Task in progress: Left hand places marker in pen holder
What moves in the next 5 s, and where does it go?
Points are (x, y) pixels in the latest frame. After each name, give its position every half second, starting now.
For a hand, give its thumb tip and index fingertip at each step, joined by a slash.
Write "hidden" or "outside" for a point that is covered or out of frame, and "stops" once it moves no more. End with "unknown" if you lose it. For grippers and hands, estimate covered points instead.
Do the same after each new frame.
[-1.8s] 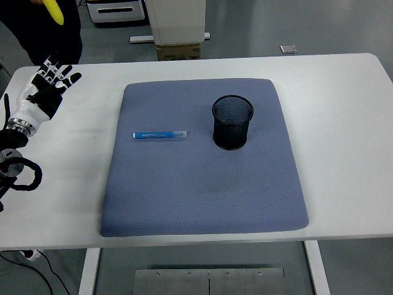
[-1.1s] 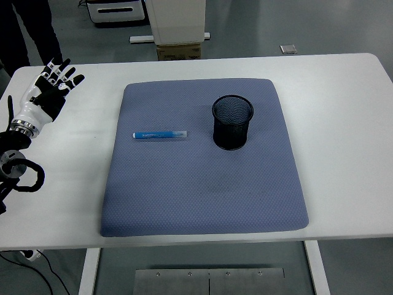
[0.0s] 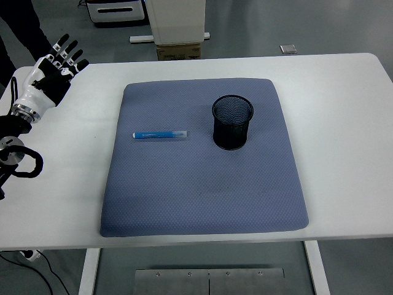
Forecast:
black and white robot hand: (88, 61)/(68, 35) (132, 87)/(124, 50) (157, 114)/(164, 71) (157, 130)/(176, 87) (156, 133)/(178, 90) (149, 144)/(179, 106) (144, 154)/(177, 118) (143, 156)/(177, 123) (143, 158)/(179, 126) (139, 158)/(176, 129) (146, 154)/(178, 129)

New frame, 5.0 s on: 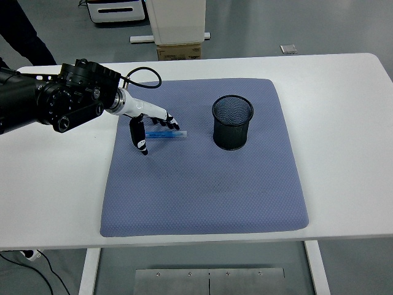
blue marker: (160, 135) (160, 138) (158, 141) (158, 142) (159, 140) (159, 140) (159, 140) (159, 142) (159, 142) (162, 138) (171, 125)
black and white robot hand: (146, 154)/(179, 129) (151, 149)/(174, 134) (153, 146)/(169, 138) (153, 144)/(167, 140) (152, 140)/(168, 135) (153, 141)/(170, 136) (153, 142)/(170, 138) (157, 144)/(170, 141) (157, 144)/(168, 143) (160, 140)/(170, 139) (169, 126)/(179, 125)

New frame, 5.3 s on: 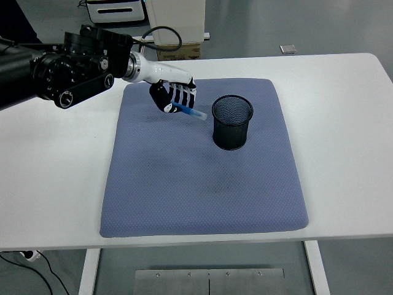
blue marker: (182, 108) (221, 95) (249, 98) (259, 105) (252, 111) (234, 125) (232, 127) stops
black and white robot hand: (181, 110)/(191, 108) (218, 96)/(229, 92) (244, 99)/(255, 94) (253, 105)/(260, 100) (253, 102)/(261, 96) (250, 96)/(264, 86) (231, 79)/(238, 29) (210, 55)/(203, 3) (167, 47)/(145, 6) (130, 55)/(105, 23) (120, 63)/(93, 33)

